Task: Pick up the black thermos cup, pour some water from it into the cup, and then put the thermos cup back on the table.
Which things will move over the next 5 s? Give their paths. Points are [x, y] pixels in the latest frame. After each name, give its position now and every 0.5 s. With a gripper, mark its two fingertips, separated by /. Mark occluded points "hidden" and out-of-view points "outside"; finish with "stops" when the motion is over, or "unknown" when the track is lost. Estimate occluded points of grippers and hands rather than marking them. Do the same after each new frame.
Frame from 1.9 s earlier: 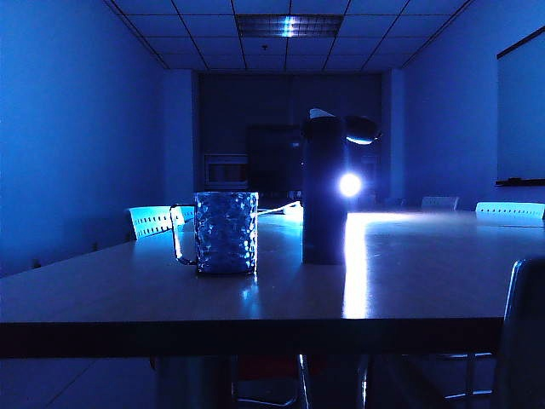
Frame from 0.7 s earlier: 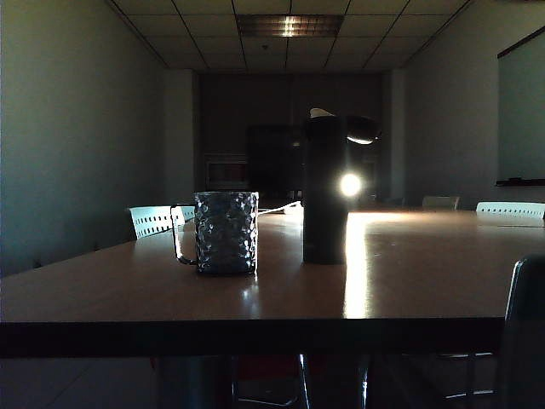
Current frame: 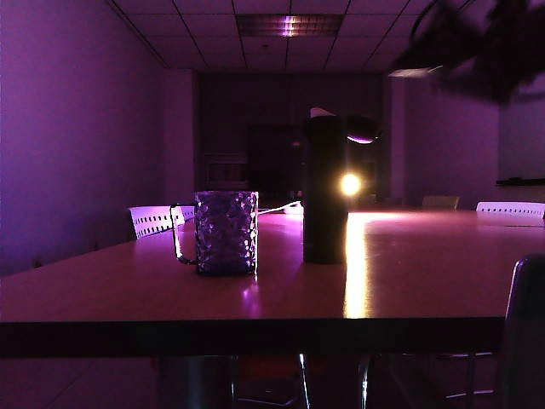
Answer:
black thermos cup: [326, 187] [326, 187] [326, 187] [323, 187] [320, 187] [326, 176] [332, 165] [313, 169] [312, 182] [315, 181] [311, 167]
robot's left gripper: outside [89, 1]/[89, 1] [88, 1]/[88, 1] [88, 1]/[88, 1] outside outside outside outside outside stops
robot's right gripper: [392, 71]/[431, 91] [356, 130]/[398, 145] [318, 157]/[358, 169] [295, 177]/[334, 186] [289, 186]/[327, 192] [296, 189]/[323, 192] [307, 175]/[335, 172] [293, 185]/[319, 168] [299, 194]/[317, 167] [300, 206]/[310, 174] [296, 188]/[304, 154]

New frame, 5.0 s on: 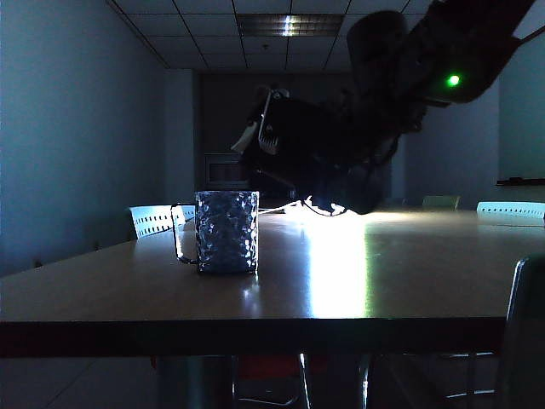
robot's right gripper: [296, 190]/[305, 156] [294, 191]/[298, 155] [299, 196]/[299, 159] [301, 189]/[300, 152] [302, 189]/[300, 151] [301, 186]/[299, 148] [302, 185]/[299, 147] [302, 185]/[299, 147] [301, 183]/[298, 146] [301, 184]/[298, 146] [298, 190]/[301, 153]

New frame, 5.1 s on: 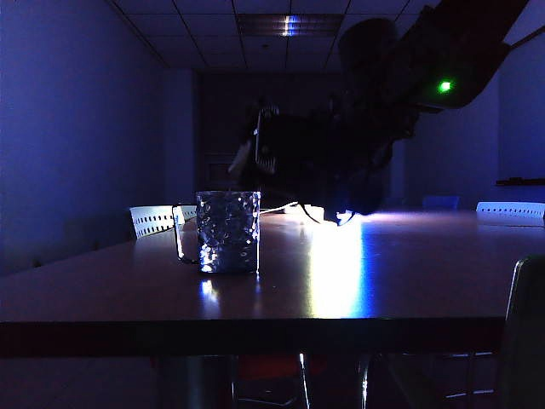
black thermos cup: [310, 171] [308, 156] [361, 130] [404, 133] [401, 154] [395, 180] [395, 187] stops
robot's right gripper: [298, 198]/[301, 162] [289, 181]/[306, 151] [329, 132]/[358, 124] [384, 133]/[413, 132] [376, 146]/[405, 145] [373, 181]/[402, 184] [365, 177]/[405, 180] [367, 162]/[406, 167] [372, 171]/[412, 175] [401, 168]/[443, 172] [456, 64]/[457, 64]

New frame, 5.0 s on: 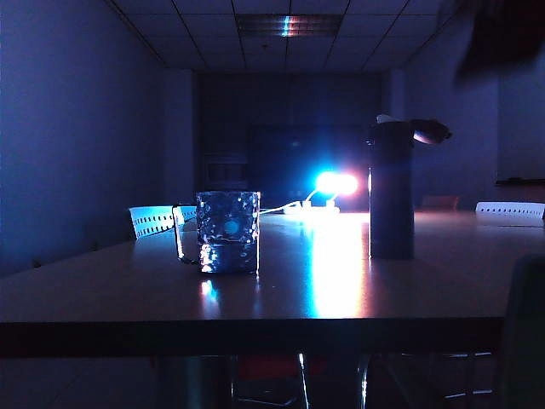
robot's right gripper: [455, 77]/[455, 77] outside [526, 100]/[526, 100] [529, 113]/[529, 113] [529, 113]/[529, 113] [530, 114]/[530, 114] [530, 114]/[530, 114] [529, 114]/[530, 114] outside outside outside

